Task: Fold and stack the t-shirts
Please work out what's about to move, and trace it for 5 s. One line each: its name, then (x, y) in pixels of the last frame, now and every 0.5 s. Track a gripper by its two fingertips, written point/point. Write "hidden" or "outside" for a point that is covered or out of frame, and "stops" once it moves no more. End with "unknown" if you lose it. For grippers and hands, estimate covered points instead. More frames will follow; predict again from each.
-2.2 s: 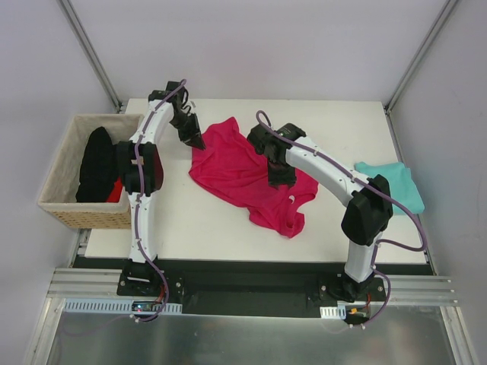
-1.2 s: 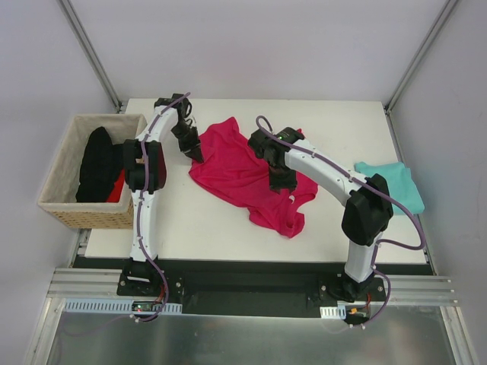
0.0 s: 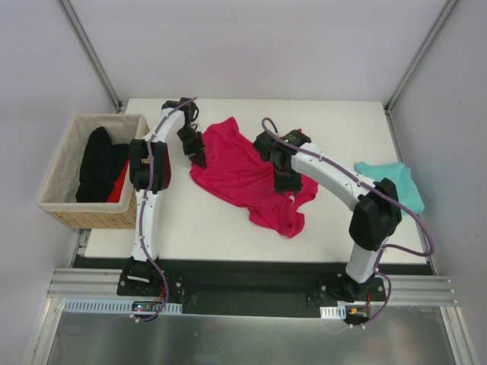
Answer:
robot's left gripper: (204, 167)/(206, 166) (204, 164)/(207, 163) (204, 152)/(207, 151) (204, 157)/(207, 156) (204, 158)/(207, 157) (206, 161)/(206, 160) (206, 159)/(206, 159) (195, 143)/(195, 143) (188, 160)/(188, 159) (184, 149)/(185, 148) (190, 149)/(191, 148)
robot's right gripper: (286, 195)/(294, 194) (286, 194)/(294, 194) (286, 194)/(295, 194) (288, 193)/(296, 193) (288, 193)/(296, 193) (291, 193)/(299, 193) (291, 192)/(300, 193) (287, 191)/(296, 191) (291, 195)/(299, 195) (293, 194)/(301, 194) (296, 192)/(304, 193)

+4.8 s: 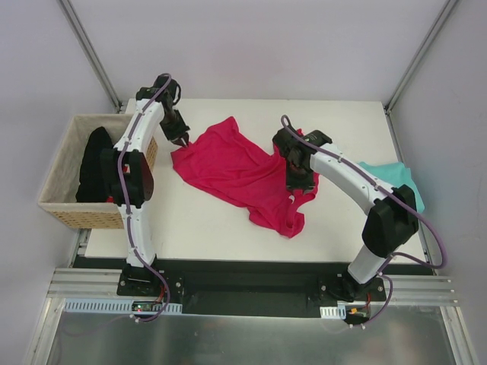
robot's left gripper: (186, 146)/(188, 145) (192, 146)/(194, 145) (191, 149)/(192, 148) (191, 156)/(192, 156) (183, 147)/(184, 147) (173, 141)/(174, 140) (175, 140)/(176, 139) (174, 143)/(176, 143) (171, 147)/(172, 146) (172, 150)/(174, 149) (184, 151)/(186, 150)
robot's right gripper: (294, 193)/(303, 193) (297, 189)/(305, 190) (295, 188)/(303, 189) (294, 188)/(302, 189) (296, 190)/(304, 190) (296, 190)/(304, 191) (293, 207)/(304, 208) (282, 229)/(295, 228) (279, 232)/(290, 232) (282, 227)/(294, 228) (290, 234)/(296, 234)

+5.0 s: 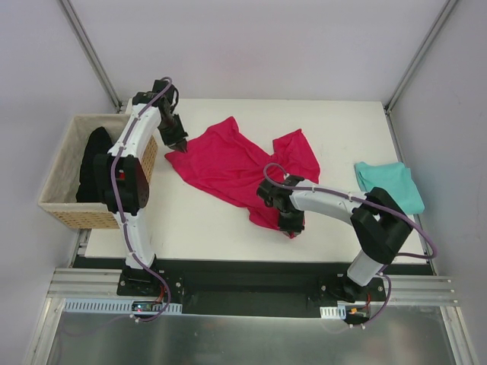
robot's right gripper: (291, 234)/(295, 235) (292, 215)/(292, 215) (312, 203)/(312, 203) (308, 182)/(309, 182) (311, 171)/(320, 171) (305, 190)/(324, 189) (292, 218)/(309, 218) (291, 227)/(305, 227) (294, 227)/(294, 227) (297, 213)/(297, 213) (297, 195)/(297, 195)

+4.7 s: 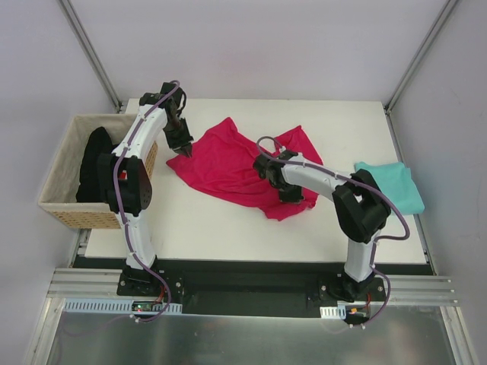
magenta t-shirt: (252, 169) (249, 166) (247, 163) (247, 163) (247, 163) (247, 163) (247, 163) (248, 161) (253, 157) (257, 156) (260, 155)
robot's left gripper: (190, 156)/(191, 155) (190, 156)/(191, 155) (190, 155)/(192, 154) (190, 152)/(192, 152) (190, 153)/(191, 152) (189, 151)/(191, 150) (189, 149)/(190, 148) (185, 155)/(187, 155) (184, 159)/(186, 159) (184, 161)/(186, 160) (183, 168)/(185, 167)
robot's right gripper: (299, 203)/(299, 203) (293, 186)/(295, 185) (305, 178)/(316, 177) (304, 193)/(314, 192) (301, 196)/(311, 196) (303, 194)/(307, 194) (305, 194)/(305, 194) (308, 175)/(308, 175) (325, 162)/(325, 162) (328, 146)/(328, 146) (329, 141)/(329, 141)

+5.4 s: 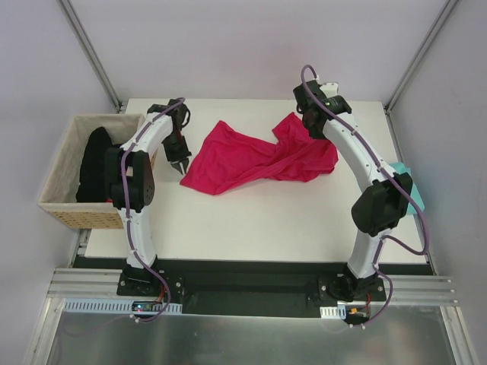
robot's left gripper: (183, 173)/(185, 172) (182, 178)/(185, 177) (185, 181)/(189, 181) (185, 185)/(188, 185) (189, 184)/(189, 184) (189, 161)/(189, 161) (187, 148)/(187, 148) (182, 142)/(182, 142) (182, 141)/(182, 141) (181, 149)/(181, 149) (188, 145)/(188, 145)
robot's right gripper: (329, 136)/(329, 136) (329, 136)/(329, 136) (329, 136)/(329, 136) (328, 136)/(328, 136) (329, 136)/(329, 136) (329, 136)/(329, 136) (329, 135)/(329, 135) (338, 127)/(338, 127) (347, 116)/(347, 116) (343, 124)/(343, 124) (335, 127)/(335, 127)

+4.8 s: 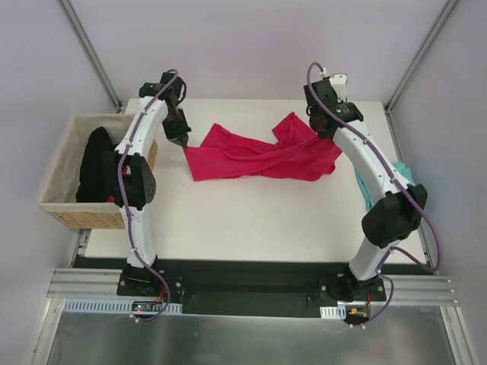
magenta t-shirt: (266, 153) (267, 153) (267, 153) (268, 153) (268, 153) (268, 153) (269, 153) (269, 152) (271, 149) (274, 136) (278, 129)
robot's left gripper: (185, 146)/(185, 146) (187, 147)/(189, 146) (185, 171)/(191, 169) (190, 174)/(197, 172) (192, 178)/(199, 176) (194, 181)/(201, 179) (200, 180)/(200, 180) (199, 163)/(199, 163) (186, 136)/(186, 136) (179, 128)/(180, 127) (176, 114)/(176, 114)
robot's right gripper: (339, 126)/(339, 126) (328, 123)/(328, 123) (326, 123)/(326, 123) (329, 126)/(330, 126) (331, 126)/(331, 126) (331, 126)/(331, 126) (331, 126)/(331, 126) (332, 125)/(332, 125) (348, 112)/(348, 112) (366, 87)/(366, 87) (401, 57)/(402, 57)

